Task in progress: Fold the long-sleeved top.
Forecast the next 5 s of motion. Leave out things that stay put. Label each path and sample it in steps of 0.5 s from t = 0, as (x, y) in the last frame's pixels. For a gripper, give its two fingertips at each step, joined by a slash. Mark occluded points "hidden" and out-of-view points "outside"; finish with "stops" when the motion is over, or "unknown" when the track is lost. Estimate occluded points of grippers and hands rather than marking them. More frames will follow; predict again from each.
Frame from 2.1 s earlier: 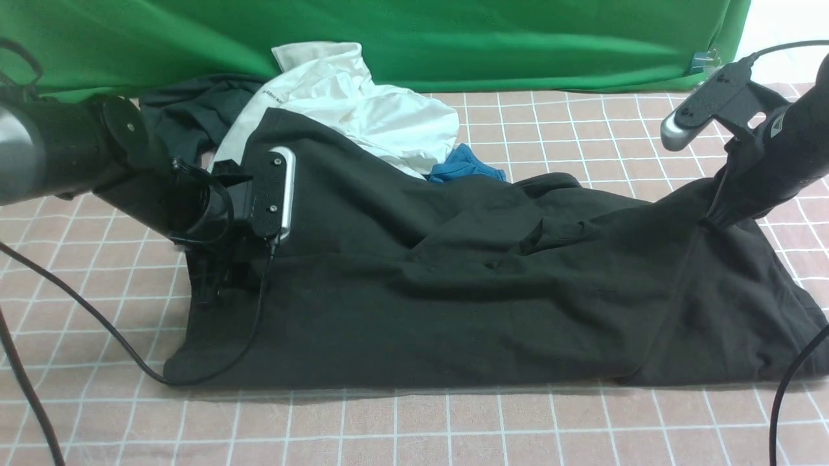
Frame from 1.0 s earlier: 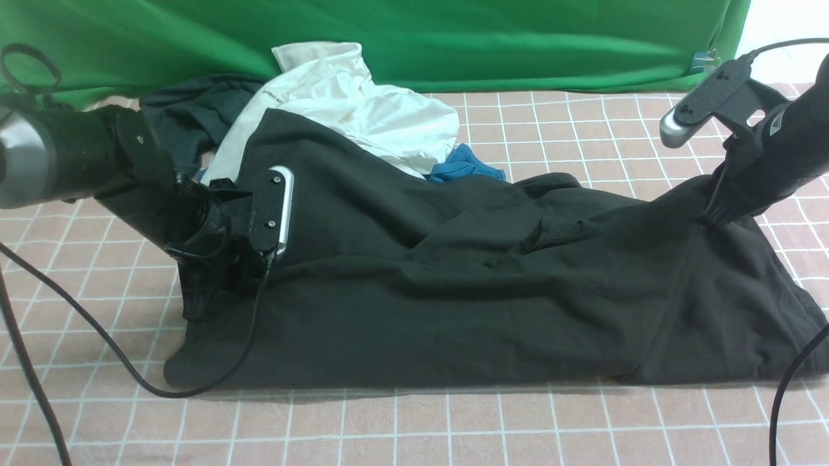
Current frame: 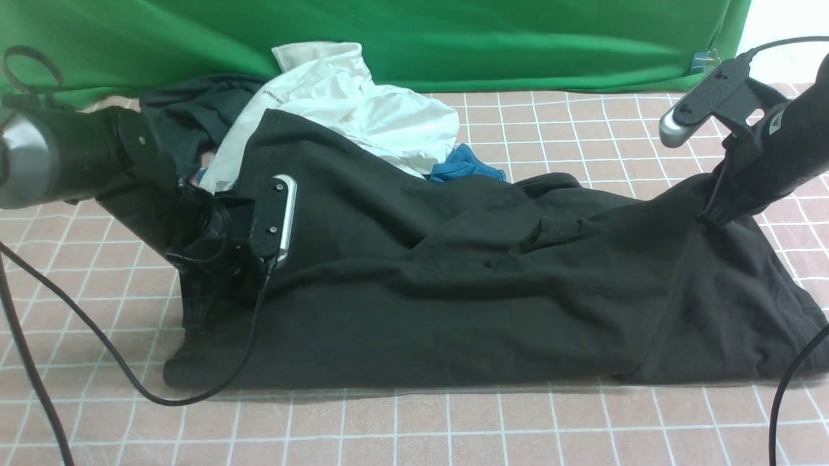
dark grey long-sleeved top: (490, 278) (492, 276) (495, 273) (495, 273) (495, 273) (496, 271) (498, 260) (500, 234) (500, 208) (500, 214) (500, 220)
robot's left gripper: (256, 292)/(255, 295) (242, 225)/(242, 226) (250, 196)/(250, 197) (199, 252)/(200, 292) (217, 268)/(218, 299) (207, 294)/(207, 295) (195, 198)/(196, 200) (203, 89)/(204, 91) (252, 71)/(253, 73) (235, 35)/(259, 69) (293, 35)/(295, 37)
robot's right gripper: (743, 188)/(749, 183) (756, 187)/(762, 182) (760, 185)/(767, 181) (758, 182)/(765, 177) (758, 182)/(764, 178) (758, 182)/(764, 177) (757, 178)/(764, 173) (782, 149)/(789, 145) (760, 130)/(767, 126) (780, 129)/outside outside

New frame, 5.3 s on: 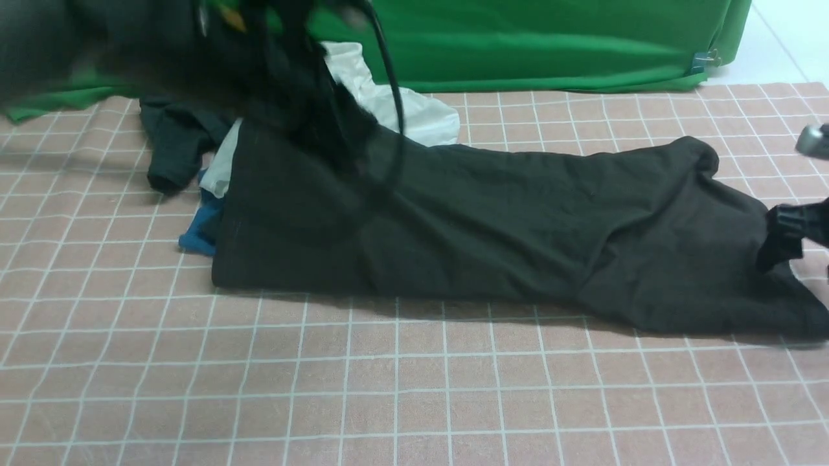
dark grey long-sleeved top: (500, 224) (500, 224) (500, 224) (564, 249) (576, 249) (548, 228) (491, 243) (461, 251) stops
robot's left gripper: (366, 121)/(366, 121) (393, 279)/(393, 280) (391, 277)/(392, 278) (372, 273)/(372, 274) (308, 249)/(309, 250) (165, 180)/(166, 181) (164, 180)/(165, 181) (181, 190)/(182, 191) (305, 201)/(316, 210) (335, 186)/(360, 208) (351, 215)/(367, 230)
robot's right gripper: (793, 258)/outside (757, 266)/(802, 271) (763, 270)/(772, 270) outside outside (627, 5)/(637, 4) (390, 121)/(415, 120) (466, 109)/(492, 99) (610, 138)/(620, 134) (613, 191)/(623, 186) (610, 186)/(620, 181)

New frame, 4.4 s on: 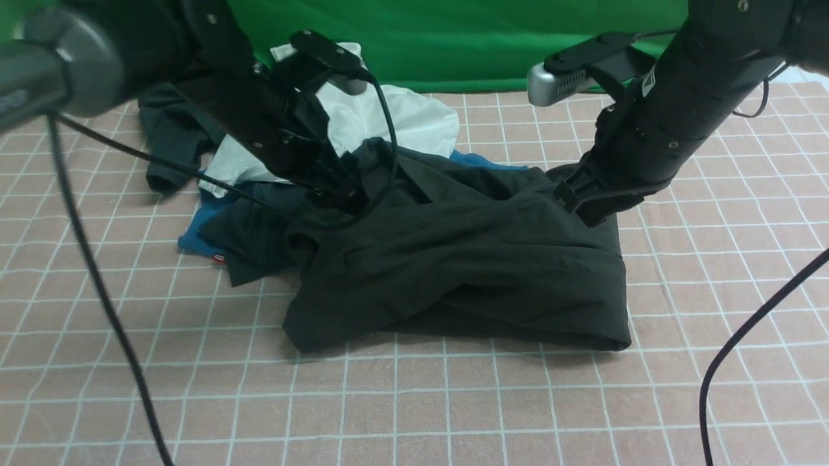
robot's left gripper: (330, 178)/(357, 201) (342, 210)/(361, 228) (358, 208)/(370, 221) (366, 222)/(367, 223) (364, 167)/(364, 168) (346, 201)/(356, 211) (348, 231)/(369, 246) (369, 242)/(369, 242) (360, 191)/(360, 192) (362, 153)/(362, 154) (344, 199)/(355, 210)
robot's right gripper: (613, 193)/(624, 188) (610, 186)/(620, 181) (609, 186)/(621, 180) (609, 186)/(621, 180) (605, 179)/(617, 172) (604, 176)/(616, 170) (603, 176)/(616, 169) (603, 176)/(616, 169) (602, 174)/(615, 167) (597, 163)/(612, 155) (597, 165)/(616, 155)

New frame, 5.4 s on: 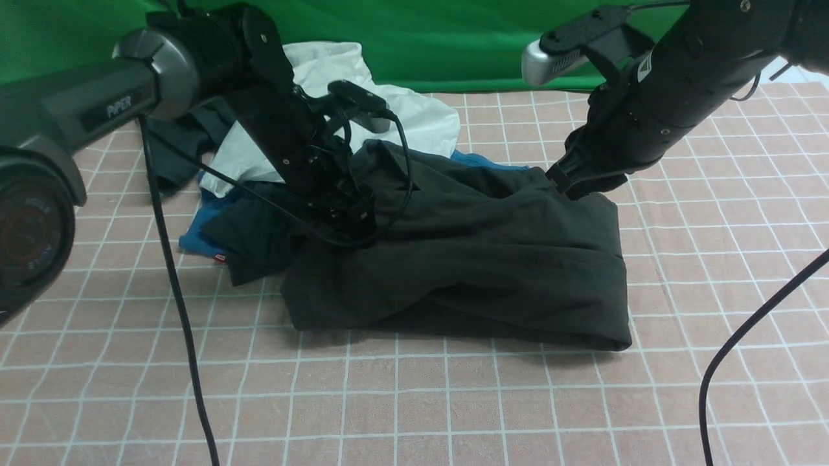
dark grey long-sleeved top: (459, 249) (458, 246) (455, 242) (455, 243) (456, 245) (458, 245) (530, 253) (575, 259) (582, 260) stops
robot's left gripper: (347, 218)/(368, 237) (359, 207)/(360, 207) (351, 165)/(352, 166) (343, 161)/(360, 184) (346, 97)/(353, 103) (395, 190)/(395, 190) (320, 282)/(320, 283) (309, 282)/(310, 283) (307, 251)/(308, 252) (306, 255)/(307, 256) (328, 237)/(329, 238)
robot's right gripper: (597, 166)/(617, 155) (595, 162)/(615, 152) (592, 155)/(613, 145) (626, 164)/(681, 156) (602, 212)/(655, 219) (595, 236)/(629, 242) (653, 232)/(666, 230) (715, 229)/(761, 223) (602, 168)/(606, 166) (589, 161)/(599, 157) (590, 198)/(616, 169)

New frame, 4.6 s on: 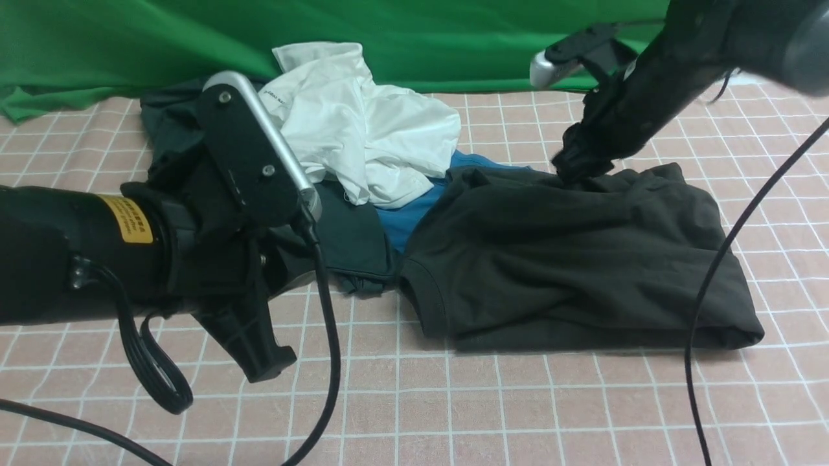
robot's left gripper: (306, 256)/(307, 257) (329, 237)/(330, 238) (327, 256)/(327, 257) (319, 257)/(320, 258) (312, 256)/(313, 257) (305, 259)/(305, 260) (301, 265)/(302, 266) (204, 237)/(205, 238) (196, 232)/(197, 233) stops
robot's right gripper: (592, 163)/(613, 150) (591, 197)/(612, 173) (595, 213)/(624, 181) (600, 187)/(604, 183) (599, 150)/(616, 137) (601, 206)/(624, 194) (539, 349)/(562, 297) (521, 303)/(534, 247) (497, 283)/(503, 240) (499, 264)/(500, 257) (489, 239)/(492, 232)

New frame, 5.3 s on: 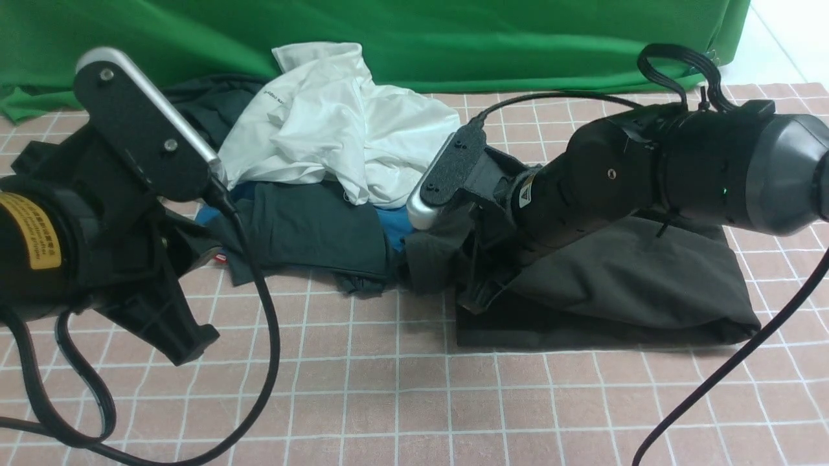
robot's left gripper: (197, 233)/(198, 235) (197, 233)/(198, 235) (206, 240)/(207, 241) (218, 230)/(219, 231) (199, 260)/(200, 262) (155, 265)/(156, 267) (121, 359)/(122, 360) stops
robot's right gripper: (480, 244)/(491, 229) (557, 183)/(576, 166) (712, 302)/(716, 302) (703, 176)/(706, 176) (685, 146)/(688, 146) (740, 96)/(744, 96) (807, 316)/(813, 315) outside outside outside outside

